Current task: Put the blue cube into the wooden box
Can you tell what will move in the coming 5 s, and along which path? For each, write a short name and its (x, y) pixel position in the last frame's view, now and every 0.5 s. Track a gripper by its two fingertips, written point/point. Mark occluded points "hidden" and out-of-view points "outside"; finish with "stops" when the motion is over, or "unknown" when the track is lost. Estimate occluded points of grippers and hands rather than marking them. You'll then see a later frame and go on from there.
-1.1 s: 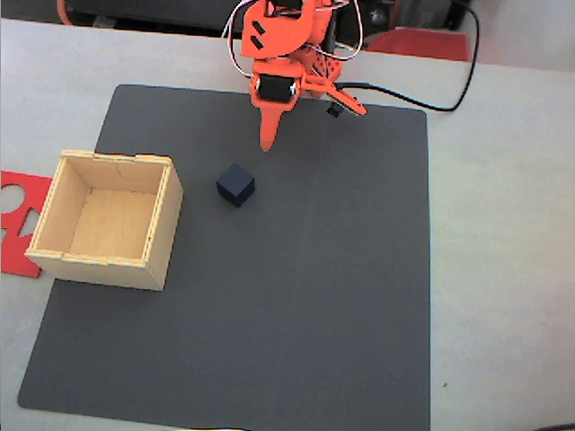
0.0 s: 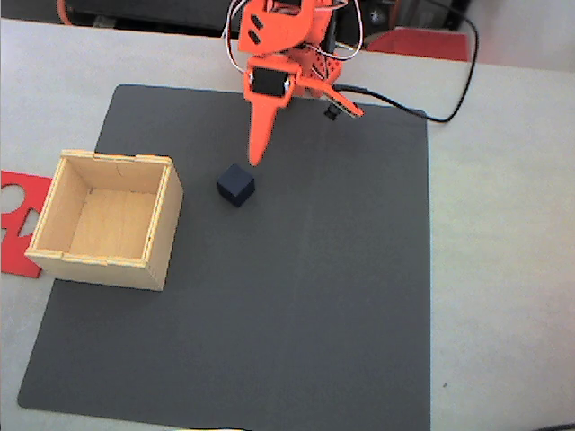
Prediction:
dark blue cube: (235, 185) (235, 185) (235, 185) (235, 185) (235, 185) (235, 185) (237, 184) (243, 180) (238, 178) (205, 148) hidden
gripper: (259, 158)/(254, 167) (206, 168)/(167, 194) (262, 180)/(241, 220) (260, 170)/(237, 215) (264, 157)/(247, 200) (239, 148)/(219, 188) (241, 155)/(223, 193) (250, 169)/(242, 186) (242, 183)/(234, 202) (213, 152)/(202, 166) (16, 14)/outside

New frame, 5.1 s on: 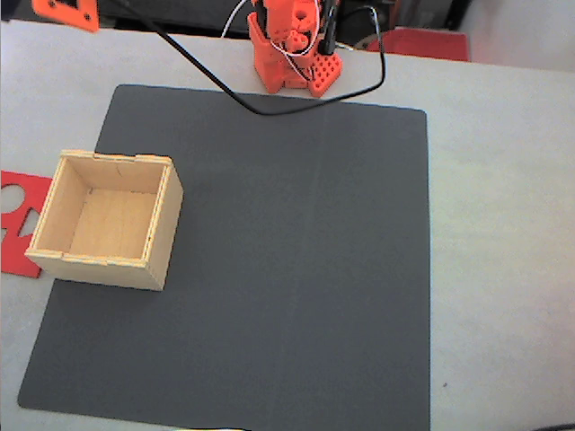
dark blue cube: hidden (32, 117) (7, 167) (67, 201) (94, 182) (86, 177) (93, 197) (99, 217) stops
gripper: (5, 7)/outside (12, 99)/outside (7, 165)/outside (83, 219)/(71, 235) (97, 173)/(83, 188) (94, 174)/(78, 188) (105, 199)/(92, 214) (111, 205)/(93, 228) (99, 159)/(99, 159) outside (256, 42)/(256, 42)

